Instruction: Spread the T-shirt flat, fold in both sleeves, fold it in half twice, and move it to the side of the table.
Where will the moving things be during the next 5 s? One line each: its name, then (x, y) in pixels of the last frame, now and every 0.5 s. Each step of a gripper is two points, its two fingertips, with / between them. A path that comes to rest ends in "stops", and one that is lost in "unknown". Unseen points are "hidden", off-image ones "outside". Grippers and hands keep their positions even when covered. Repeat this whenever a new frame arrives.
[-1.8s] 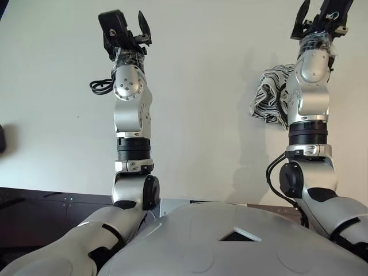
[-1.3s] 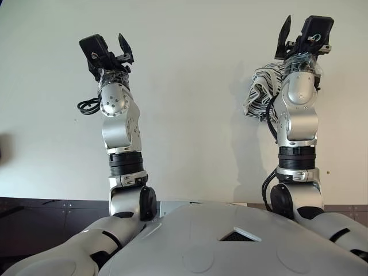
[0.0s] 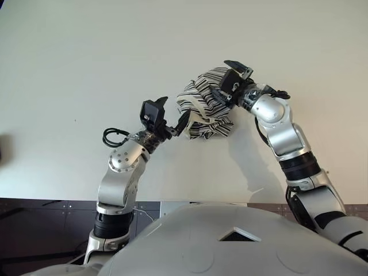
black and white striped T-shirt: (207, 104) (207, 104) (207, 105) (206, 103) (211, 97) (212, 92) (206, 92) (210, 99) (218, 107) (219, 110) (212, 97)
left gripper: (168, 97)/(190, 109) (166, 113)/(191, 121) (168, 118)/(194, 127) (172, 107)/(195, 120) (169, 98)/(190, 115) (151, 78)/(175, 100) (167, 83)/(187, 102) (168, 86)/(186, 105) (163, 87)/(180, 106) (152, 83)/(169, 105) (150, 78)/(168, 101)
right gripper: (224, 61)/(210, 89) (223, 70)/(209, 99) (221, 86)/(207, 112) (217, 96)/(204, 119) (239, 80)/(228, 105) (291, 63)/(278, 88) (235, 81)/(222, 106) (239, 81)/(224, 104) (264, 74)/(247, 95) (283, 72)/(264, 91) (279, 63)/(259, 83)

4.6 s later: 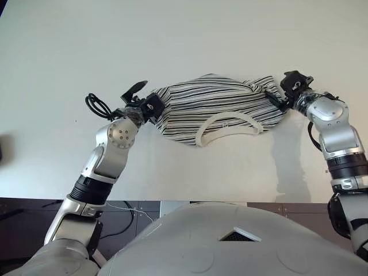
black and white striped T-shirt: (217, 109) (211, 94) (208, 88) (208, 88) (208, 88) (208, 88) (208, 88) (208, 88) (208, 87) (209, 79) (210, 40)
left gripper: (148, 81)/(165, 103) (150, 77)/(168, 100) (152, 90)/(165, 113) (154, 98)/(162, 120) (159, 101)/(162, 114) (164, 99)/(164, 105) (164, 96)/(164, 101) (164, 96)/(164, 100) (163, 96)/(163, 99) (157, 79)/(157, 82) (135, 11)/(138, 13)
right gripper: (284, 73)/(265, 91) (278, 60)/(258, 81) (279, 61)/(265, 85) (289, 69)/(280, 93) (275, 82)/(270, 105) (271, 68)/(266, 93) (269, 76)/(266, 97) (269, 77)/(267, 92) (269, 77)/(268, 87) (275, 62)/(274, 67) (297, 0)/(294, 0)

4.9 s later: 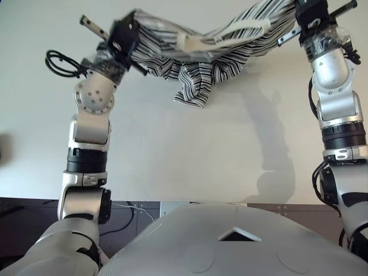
black and white striped T-shirt: (212, 49) (204, 6) (211, 56) (217, 106) (219, 125) (219, 122) (209, 110) (201, 101) (206, 102) (209, 83) (209, 85)
left gripper: (135, 11)/(138, 13) outside outside (154, 152)/(158, 159) (161, 136)/(166, 142) (174, 108)/(179, 115) (169, 92)/(176, 99) (162, 84)/(170, 89) (159, 82)/(167, 87) (158, 65)/(167, 71) (167, 118)/(172, 129)
right gripper: (297, 0)/(294, 0) outside outside (278, 162)/(279, 174) (273, 132)/(268, 146) (264, 81)/(250, 98) (248, 79)/(236, 98) (240, 83)/(231, 104) (264, 60)/(249, 83) (260, 38)/(237, 53) (244, 62)/(226, 80)

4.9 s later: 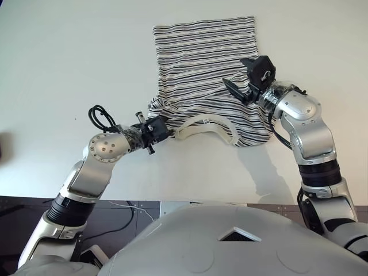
black and white striped T-shirt: (209, 85) (209, 89) (209, 93) (209, 98) stops
left gripper: (169, 118)/(174, 130) (159, 115)/(164, 126) (148, 112)/(154, 121) (138, 109)/(144, 117) (121, 95)/(129, 100) (104, 80)/(114, 83) (106, 85)/(115, 90) (120, 101)/(126, 113) (128, 108)/(133, 121) (132, 110)/(135, 119) (136, 112)/(138, 117)
right gripper: (240, 60)/(222, 78) (258, 71)/(241, 90) (277, 83)/(260, 101) (296, 94)/(279, 113) (290, 77)/(270, 95) (284, 60)/(262, 77) (285, 49)/(260, 67) (293, 43)/(263, 63) (293, 42)/(263, 62) (289, 44)/(260, 63) (286, 47)/(258, 64)

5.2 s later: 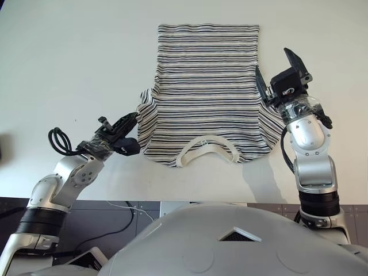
left gripper: (137, 112)/(139, 116) (140, 91)/(147, 98) (143, 70)/(155, 80) (111, 65)/(127, 70) (107, 66)/(124, 70) (109, 69)/(125, 72) (111, 72)/(127, 75) (120, 83)/(134, 89) (146, 130)/(151, 142) (172, 142)/(171, 156) (174, 159)/(174, 165)
right gripper: (284, 48)/(256, 64) (300, 59)/(276, 78) (316, 71)/(296, 91) (297, 96)/(289, 116) (286, 109)/(285, 122) (284, 107)/(285, 113) (261, 99)/(261, 104) (245, 107)/(242, 118) (270, 129)/(269, 145) (252, 135)/(255, 149) (248, 148)/(251, 153)

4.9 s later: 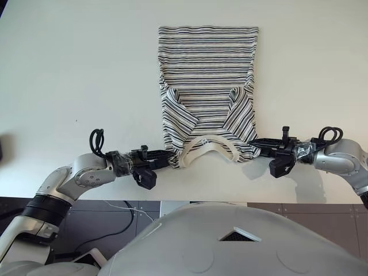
black and white striped T-shirt: (209, 95) (211, 117) (206, 85) (207, 82) (208, 79) (208, 81) (204, 103) (200, 125) stops
left gripper: (175, 153)/(174, 159) (173, 183)/(173, 187) (151, 45)/(154, 49) (136, 40)/(141, 42) (120, 35)/(128, 35) (111, 37)/(120, 37) (127, 70)/(135, 74) (143, 103)/(151, 110) (159, 128)/(161, 139) (174, 153)/(172, 167) (178, 165)/(175, 171)
right gripper: (248, 142)/(251, 147) (250, 173)/(253, 178) (261, 45)/(259, 50) (257, 44)/(253, 50) (252, 43)/(248, 49) (248, 48)/(242, 57) (244, 84)/(239, 96) (240, 119)/(235, 135) (237, 135)/(237, 151) (235, 151)/(239, 166) (233, 163)/(237, 168)

